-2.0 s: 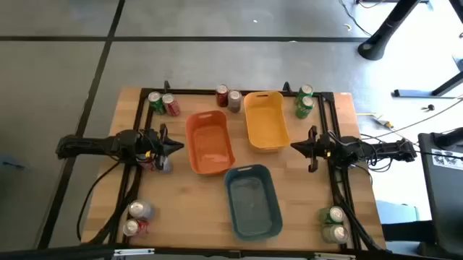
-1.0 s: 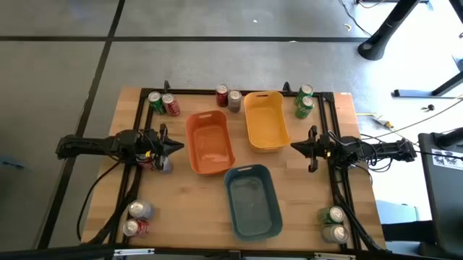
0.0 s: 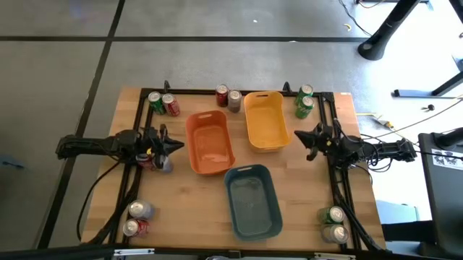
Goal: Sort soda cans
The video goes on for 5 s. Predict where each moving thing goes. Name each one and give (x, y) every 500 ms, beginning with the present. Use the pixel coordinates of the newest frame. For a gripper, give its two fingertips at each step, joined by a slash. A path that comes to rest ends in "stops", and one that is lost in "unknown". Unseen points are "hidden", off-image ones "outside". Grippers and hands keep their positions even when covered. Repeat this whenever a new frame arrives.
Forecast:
robot's left gripper: (184, 143)/(183, 144) (183, 136)/(183, 136) stops
robot's right gripper: (294, 131)/(295, 131) (306, 116)/(306, 116) (322, 105)/(322, 105) (329, 97)/(329, 96) (316, 92)/(316, 92) (311, 80)/(311, 80) (310, 83)/(310, 83) (305, 91)/(317, 86) (303, 98)/(319, 90) (300, 99)/(316, 92) (301, 104)/(317, 98)

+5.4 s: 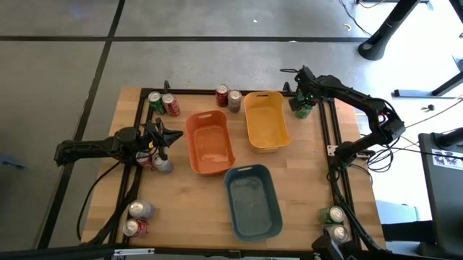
green soda can: (305, 108) (304, 107) (304, 101) (296, 95) (272, 102) (268, 107) stops
robot's right gripper: (298, 106)/(313, 101) (299, 106)/(311, 102) (301, 99)/(313, 95) (292, 92)/(304, 87) (270, 101)/(280, 92) (266, 109)/(275, 100) (268, 108)/(277, 99) (267, 108)/(277, 100) (267, 108)/(276, 99) (266, 110)/(275, 101) (267, 110)/(278, 98)

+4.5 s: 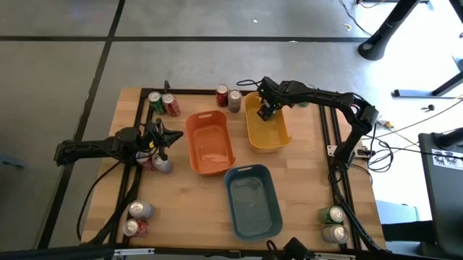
green soda can: (306, 96) (306, 96) (306, 96) (306, 96) (306, 96) (306, 96) (306, 96) (306, 96) (304, 95) (295, 89) (286, 83)
robot's right gripper: (266, 110)/(275, 101) (267, 110)/(278, 98) (272, 101)/(284, 89) (294, 93)/(308, 81) (302, 90)/(316, 80) (303, 88)/(318, 80) (301, 91)/(316, 85) (300, 95)/(315, 89) (302, 96)/(313, 91) (302, 91)/(314, 85) (291, 83)/(302, 76)

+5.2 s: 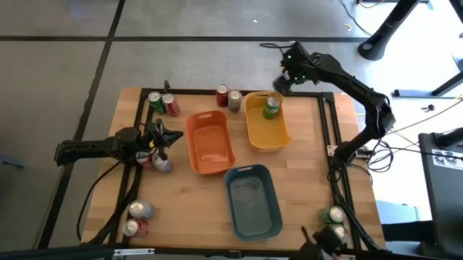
green soda can: (283, 80) (255, 90) (256, 101) (255, 106) stops
robot's right gripper: (281, 82)/(292, 74) (257, 93)/(265, 82) (255, 103)/(263, 93) (255, 109)/(262, 98) (253, 110)/(261, 99) (252, 113)/(260, 100) (254, 109)/(262, 96) (259, 123)/(266, 107) (275, 144)/(281, 125) (286, 178)/(290, 157) (306, 208)/(312, 188)

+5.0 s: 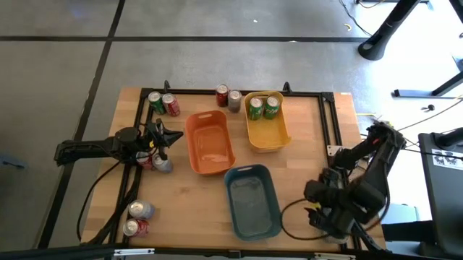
robot's right gripper: (306, 208)/(312, 188) (321, 216)/(329, 197) (317, 221)/(326, 202) (329, 219)/(339, 200) (327, 221)/(338, 203) (330, 219)/(343, 203) (330, 221)/(343, 206) (327, 223)/(339, 208) (328, 221)/(335, 208) (315, 209)/(322, 195) (297, 187)/(303, 173)

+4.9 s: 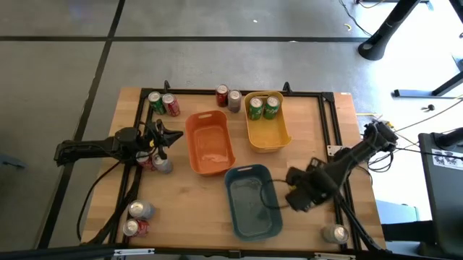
robot's left gripper: (183, 133)/(183, 133) (183, 133)/(183, 133) (183, 133)/(183, 134) (183, 133)/(183, 134) (183, 133)/(183, 134) (183, 133)/(183, 134) (181, 128)/(181, 129) (165, 100)/(172, 110) (159, 92)/(172, 101) (161, 93)/(173, 103) (152, 92)/(164, 101)
robot's right gripper: (301, 191)/(307, 177) (278, 147)/(286, 133) (276, 124)/(283, 113) (276, 125)/(283, 115) (275, 124)/(283, 115) (272, 124)/(281, 112) (273, 114)/(282, 102) (273, 108)/(282, 95) (270, 106)/(278, 92) (271, 111)/(279, 97) (271, 112)/(279, 98)

